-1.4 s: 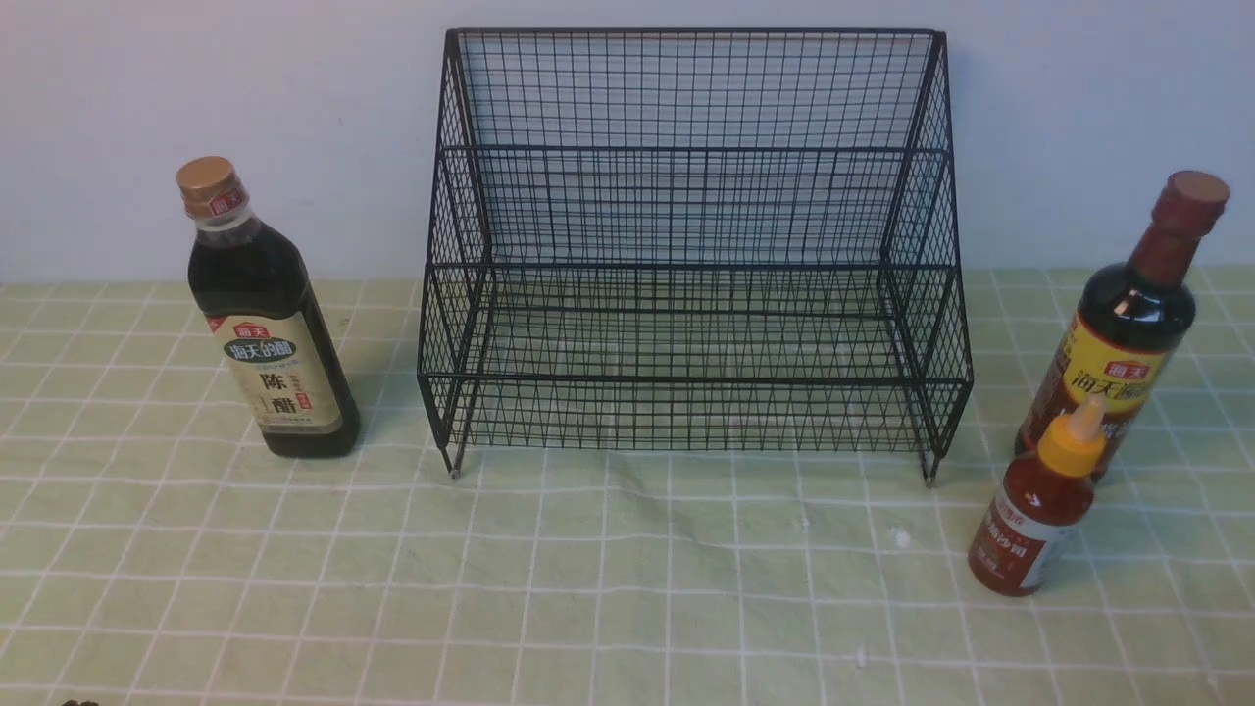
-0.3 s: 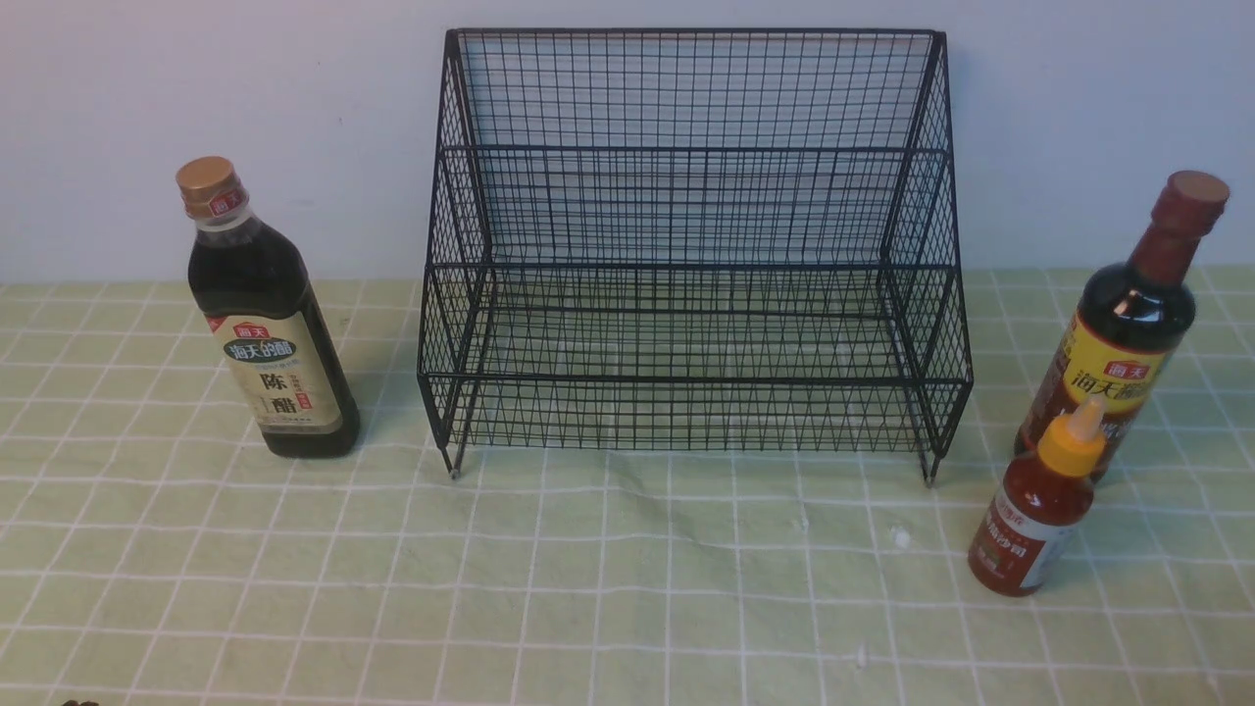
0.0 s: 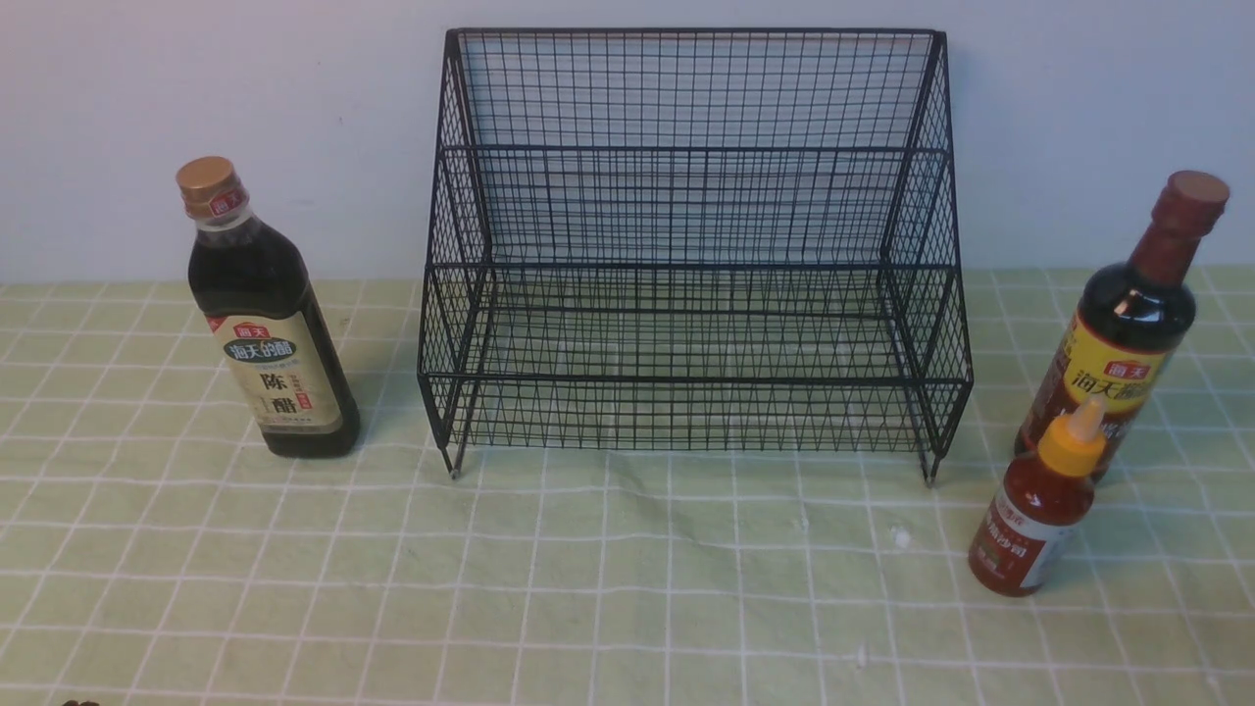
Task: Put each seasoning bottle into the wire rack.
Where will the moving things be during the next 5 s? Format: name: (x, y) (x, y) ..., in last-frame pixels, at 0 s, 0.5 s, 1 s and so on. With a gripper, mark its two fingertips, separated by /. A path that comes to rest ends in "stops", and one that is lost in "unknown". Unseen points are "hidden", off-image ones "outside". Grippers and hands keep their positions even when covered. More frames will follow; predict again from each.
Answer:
red sauce bottle with yellow nozzle: (1037, 508) (1037, 508) (1037, 508) (1037, 508) (1037, 508) (1024, 484) (956, 362) (888, 241) (857, 308) (857, 353) (857, 353)
robot's right gripper: outside outside outside (1114, 418)/(1122, 417) (1051, 418)/(1141, 402) (1037, 459)/(1084, 453) (1069, 268)/(1121, 258) (869, 158)/(912, 142) (823, 252)/(860, 235) (816, 297)/(863, 276) (1043, 99)/(1115, 70)

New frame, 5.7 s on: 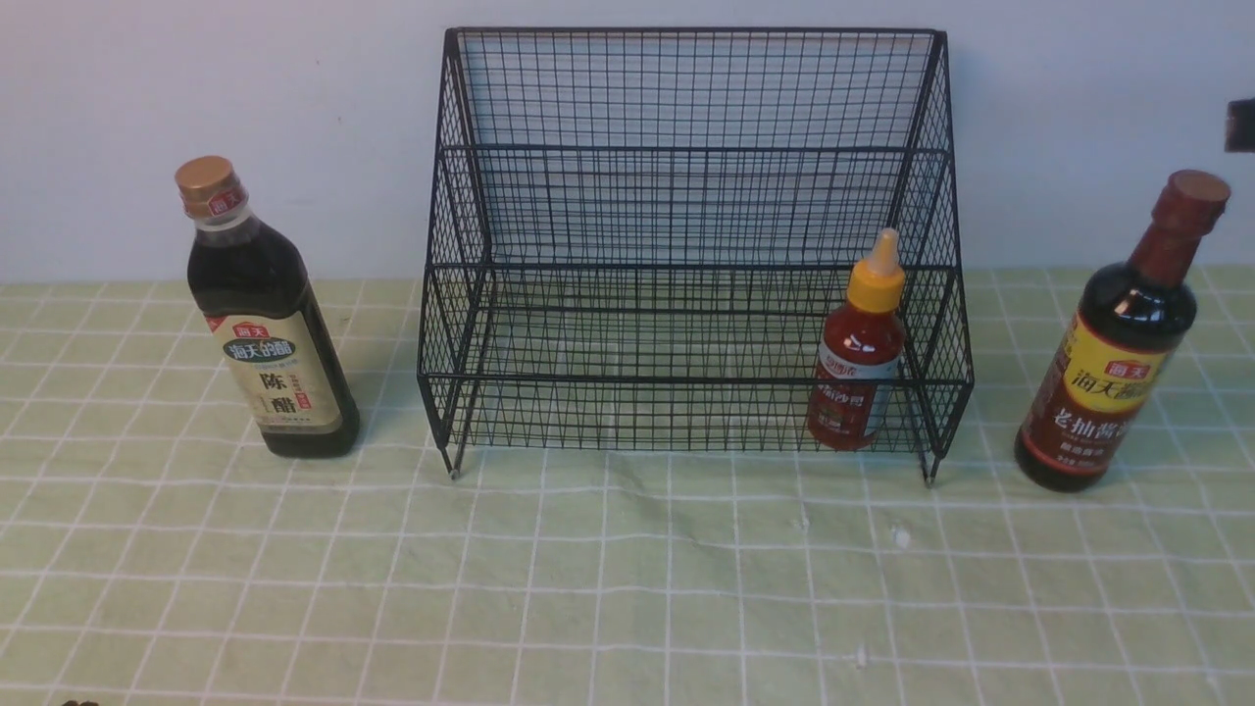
soy sauce bottle with yellow label: (1116, 349) (1116, 349) (1114, 349) (1157, 192) (1079, 36) (969, 62) (895, 155) (883, 206) (873, 221) (868, 220) (860, 218)
robot's right gripper: outside (1127, 190)/(1245, 189) (1132, 255)/(1181, 253) (1213, 63)/outside outside outside (883, 25)/(920, 17) (878, 92)/(913, 78) (860, 124)/(895, 112) (867, 64)/(924, 48) outside

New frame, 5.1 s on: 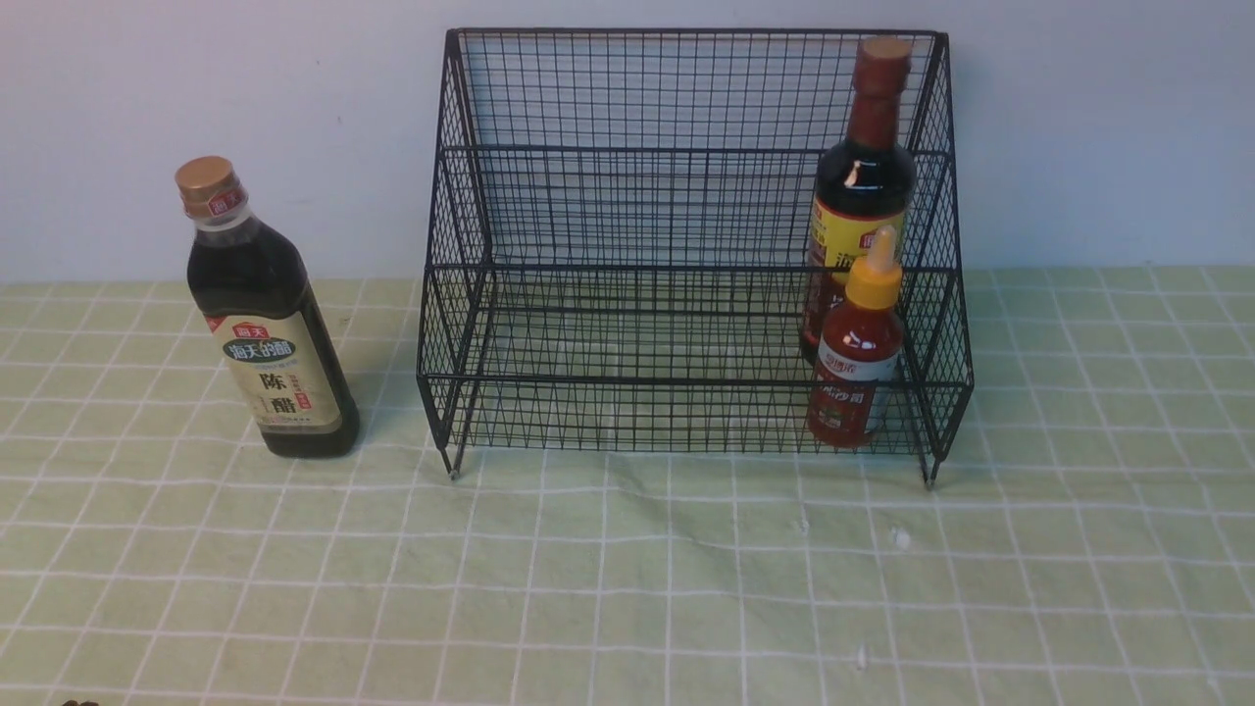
robot's left gripper: outside outside outside outside outside outside outside outside outside (135, 144)/(259, 137) (212, 171)/(276, 164)

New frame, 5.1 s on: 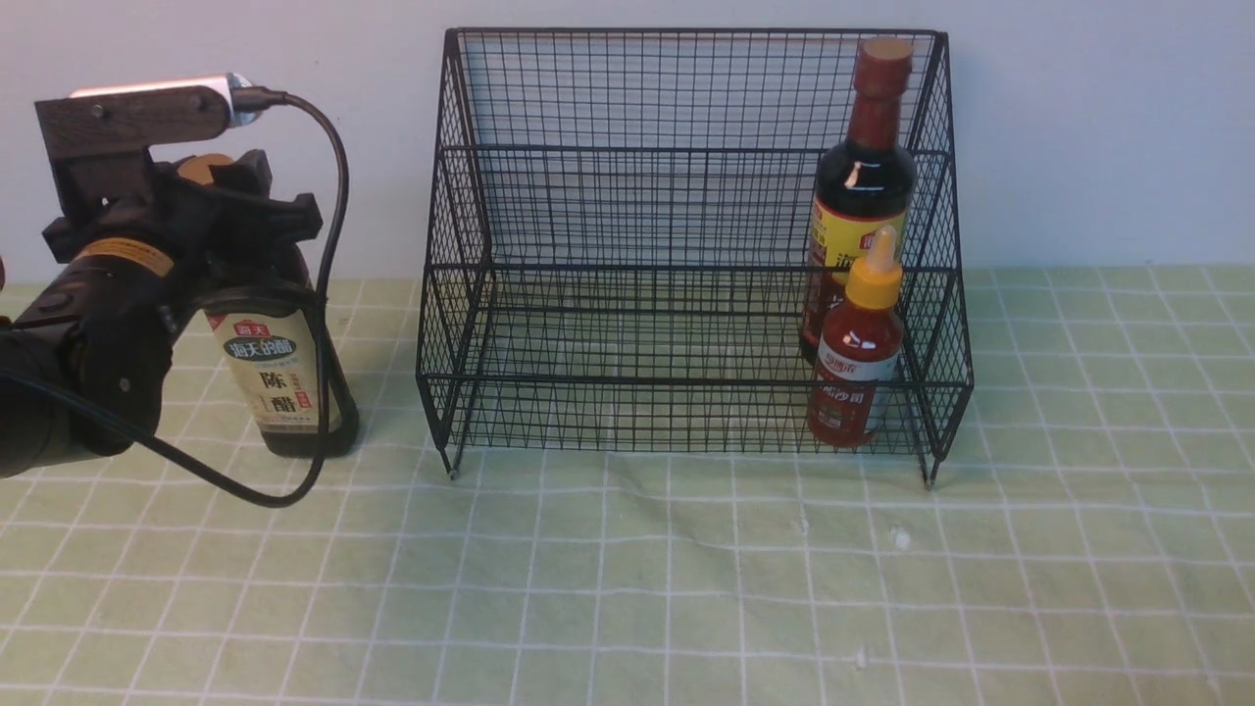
vinegar bottle with beige label: (269, 324) (238, 156) (291, 42) (452, 40) (517, 110) (532, 177) (530, 211) (526, 221) stops
robot's left gripper: (218, 167)/(267, 162) outside outside outside outside (524, 5)/(573, 3) (515, 38)/(564, 35) (500, 48)/(561, 51) outside outside outside

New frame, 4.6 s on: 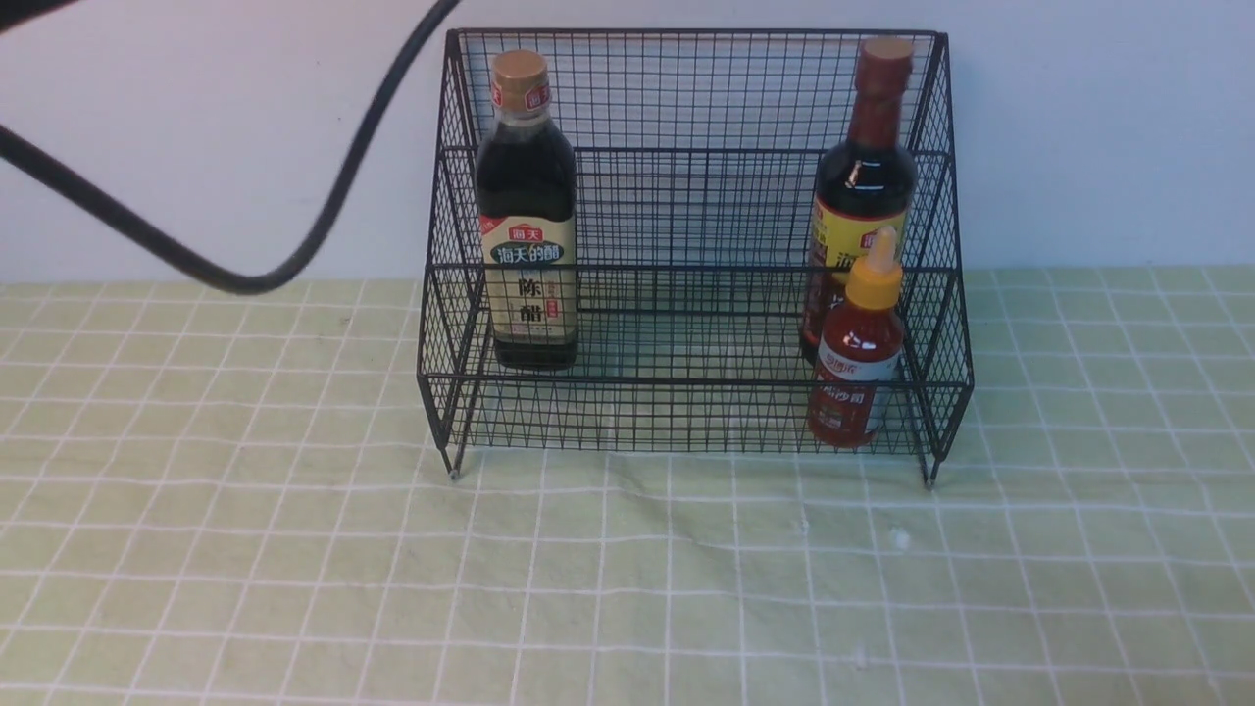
robot's left gripper: outside outside outside (660, 14)/(664, 15) (314, 105)/(319, 109) (201, 252)/(206, 256) outside/(1, 309) (56, 703)/(61, 704) outside stops

